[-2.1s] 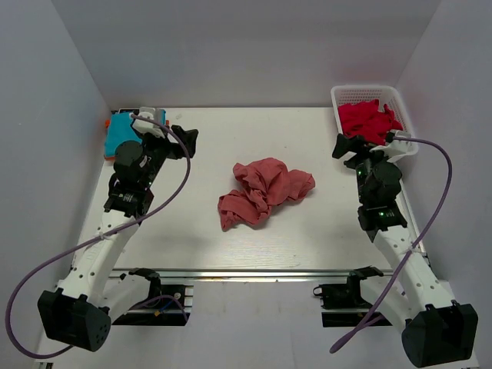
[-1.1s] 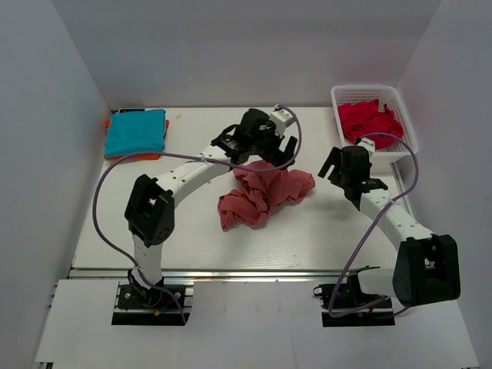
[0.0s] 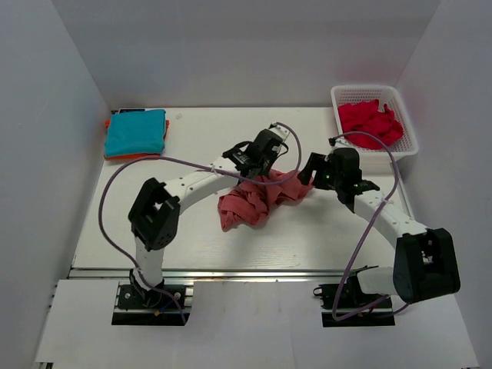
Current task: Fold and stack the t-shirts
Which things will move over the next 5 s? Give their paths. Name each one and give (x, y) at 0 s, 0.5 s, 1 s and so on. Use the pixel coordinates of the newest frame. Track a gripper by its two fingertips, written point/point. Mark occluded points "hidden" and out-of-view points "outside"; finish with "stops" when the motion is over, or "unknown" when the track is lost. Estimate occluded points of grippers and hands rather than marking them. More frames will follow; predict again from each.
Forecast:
salmon red t-shirt: (262, 191) (266, 186) (270, 179) (266, 155) (265, 143) (269, 151) (271, 173) (273, 178) (271, 170) (269, 163) (269, 163)
robot's left gripper: (262, 163)/(262, 163) (256, 158)/(256, 158) (231, 147)/(231, 147) (179, 108)/(179, 108) (136, 105)/(136, 105) (110, 124)/(110, 124) (137, 128)/(137, 128) (180, 147)/(180, 147) (173, 126)/(174, 126) (164, 116)/(186, 111) (186, 135)/(208, 132)
robot's right gripper: (298, 175)/(315, 178) (289, 176)/(294, 176) (304, 156)/(304, 156) (345, 120)/(345, 120) (380, 97)/(380, 97) (400, 106)/(400, 106) (382, 118)/(382, 118) (338, 136)/(338, 136) (328, 113)/(328, 113) (305, 100)/(327, 100) (307, 111)/(331, 112)

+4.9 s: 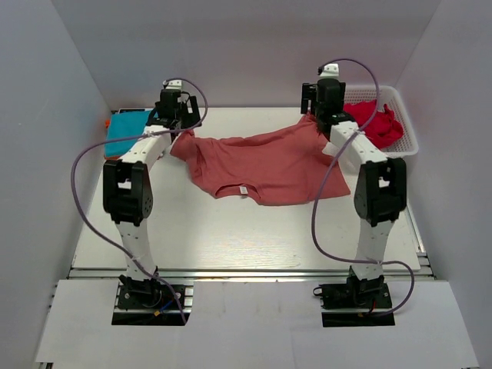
salmon red t-shirt: (269, 163) (269, 163) (272, 164) (261, 176) (258, 180) (258, 180) (258, 180) (257, 180) (257, 176) (256, 172) (256, 169)
robot's left gripper: (174, 122)/(198, 119) (198, 163)/(219, 160) (201, 147)/(221, 143) (227, 120)/(246, 119) (232, 121)/(251, 120) (212, 109)/(235, 110) (238, 189)/(258, 200) (243, 240)/(259, 259) (252, 244)/(252, 244) (245, 210)/(245, 210) (227, 195)/(227, 195)
robot's right gripper: (308, 101)/(332, 101) (297, 151)/(319, 154) (288, 191)/(307, 195) (236, 240)/(244, 228) (222, 234)/(226, 216) (255, 184)/(274, 177) (297, 191)/(321, 193) (313, 193)/(336, 200) (315, 190)/(338, 198) (317, 194)/(338, 201) (315, 186)/(336, 191)

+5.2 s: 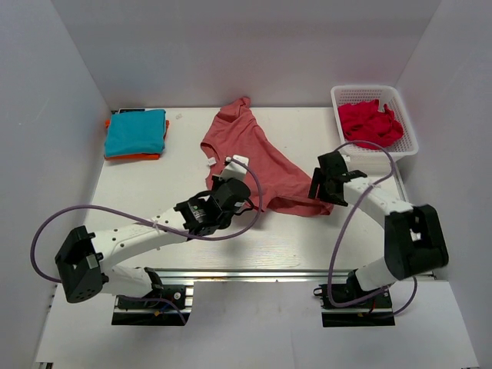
salmon red t-shirt: (256, 168) (256, 168) (258, 161) (270, 160) (257, 144) (236, 140) (236, 152) (241, 162) (246, 176) (255, 181) (252, 172)
robot's left gripper: (226, 185)/(226, 185) (223, 183)/(223, 183) (208, 155)/(208, 155) (186, 102)/(186, 102) (135, 69)/(135, 69) (56, 42)/(56, 42) (69, 33)/(69, 33) (66, 44)/(66, 44) (132, 49)/(132, 49) (183, 73)/(183, 73) (160, 77)/(160, 77)
robot's right gripper: (315, 197)/(336, 201) (331, 201)/(331, 201) (344, 178)/(344, 178) (351, 132)/(351, 132) (374, 87)/(374, 87) (405, 62)/(405, 62) (418, 74)/(418, 74) (427, 84)/(427, 84) (384, 88)/(384, 88) (345, 106)/(345, 106) (332, 106)/(332, 106)

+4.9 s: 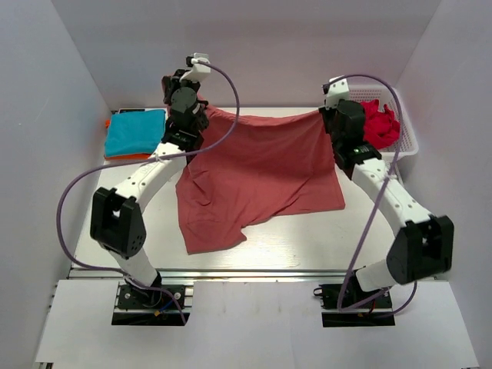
salmon red t-shirt: (253, 174) (249, 167) (247, 165) (247, 167) (247, 168) (247, 168) (247, 168) (247, 167) (249, 163) (253, 159) (253, 159)
robot's left gripper: (165, 77)/(165, 77) (157, 70)/(157, 70) (168, 85)/(169, 85) (161, 93)/(183, 89) (164, 97)/(190, 94) (180, 199)/(204, 194) (184, 247)/(206, 242) (196, 240)/(197, 240) (210, 210)/(210, 210) (219, 162)/(235, 161) (211, 166)/(231, 164)
robot's right gripper: (335, 109)/(335, 109) (327, 96)/(327, 96) (315, 94)/(315, 94) (297, 94)/(318, 89) (298, 96)/(321, 93) (302, 158)/(324, 163) (303, 168)/(324, 174) (308, 178)/(330, 184) (313, 195)/(336, 201) (312, 184)/(334, 190) (314, 186)/(337, 191)

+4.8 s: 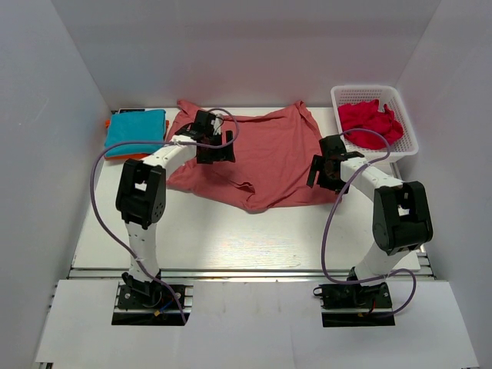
salmon red t-shirt: (253, 159) (253, 159) (253, 159) (253, 159) (253, 159) (250, 161) (245, 170) (243, 176) (242, 178) (247, 181) (254, 189)
robot's left gripper: (213, 162)/(235, 160) (212, 166)/(229, 165) (212, 167)/(228, 167) (225, 167)/(225, 167) (221, 170)/(221, 170) (209, 204)/(209, 204) (199, 254)/(199, 254) (198, 264)/(198, 264) (199, 262)/(199, 262) (197, 255)/(197, 255) (189, 270)/(191, 269)
robot's right gripper: (313, 186)/(336, 191) (314, 186)/(337, 191) (316, 187)/(339, 192) (316, 189)/(339, 194) (320, 188)/(342, 195) (327, 192)/(347, 202) (328, 191)/(347, 202) (331, 196)/(348, 206) (338, 205)/(344, 209) (347, 209)/(347, 209) (355, 232)/(355, 232)

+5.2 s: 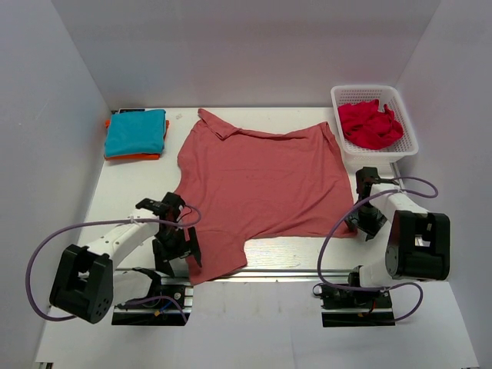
salmon red t-shirt: (256, 192) (256, 192) (256, 192) (251, 190) (247, 186) stops
robot's left gripper: (174, 276)/(201, 265) (184, 185)/(210, 179) (206, 144)/(226, 140) (195, 136)/(214, 130) (188, 135)/(207, 129) (186, 134)/(204, 128) (186, 134)/(204, 128) (186, 134)/(204, 127) (186, 133)/(204, 127) (190, 134)/(208, 129) (203, 131)/(224, 135)
robot's right gripper: (352, 229)/(367, 239) (337, 173)/(359, 185) (289, 132)/(310, 133) (285, 129)/(305, 130) (296, 118)/(315, 120) (299, 114)/(319, 113) (285, 117)/(305, 116) (307, 121)/(326, 125) (294, 123)/(314, 121) (288, 135)/(307, 137) (289, 138)/(307, 143)

